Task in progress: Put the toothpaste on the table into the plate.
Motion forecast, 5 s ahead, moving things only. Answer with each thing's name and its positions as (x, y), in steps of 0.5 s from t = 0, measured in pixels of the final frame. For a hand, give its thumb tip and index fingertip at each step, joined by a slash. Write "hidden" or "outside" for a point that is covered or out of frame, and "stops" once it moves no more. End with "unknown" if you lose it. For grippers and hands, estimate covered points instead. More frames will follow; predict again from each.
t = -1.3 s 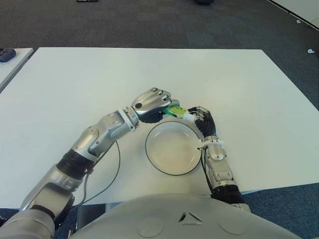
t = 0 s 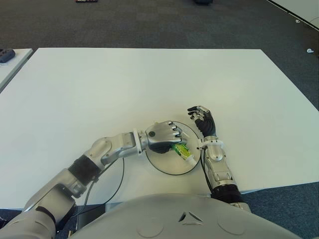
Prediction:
green toothpaste tube: (176, 145) (175, 142) (173, 141) (172, 143) (173, 144) (173, 144) (173, 144) (173, 144) (172, 144) (169, 143) (165, 141)
white plate with dark rim: (173, 148) (173, 148) (173, 148) (173, 148) (173, 148) (173, 148) (173, 148) (173, 148) (172, 148) (169, 147) (166, 146)
left robot hand: (177, 146)/(185, 143) (175, 144)/(184, 140) (173, 143)/(184, 138) (171, 149)/(191, 134) (172, 155)/(193, 132) (173, 142)/(186, 115) (167, 118)/(171, 91) (148, 102)/(142, 87) (139, 101)/(131, 95) (132, 104)/(129, 100) (124, 107)/(128, 105)
right robot hand: (191, 118)/(188, 114) (191, 118)/(188, 114) (192, 118)/(188, 114) (192, 118)/(188, 114) (191, 118)/(188, 114) (191, 117)/(188, 113) (191, 117)/(188, 113) (191, 118)/(188, 114) (190, 118)/(187, 114) (188, 117)/(184, 113) (185, 116)/(181, 113)

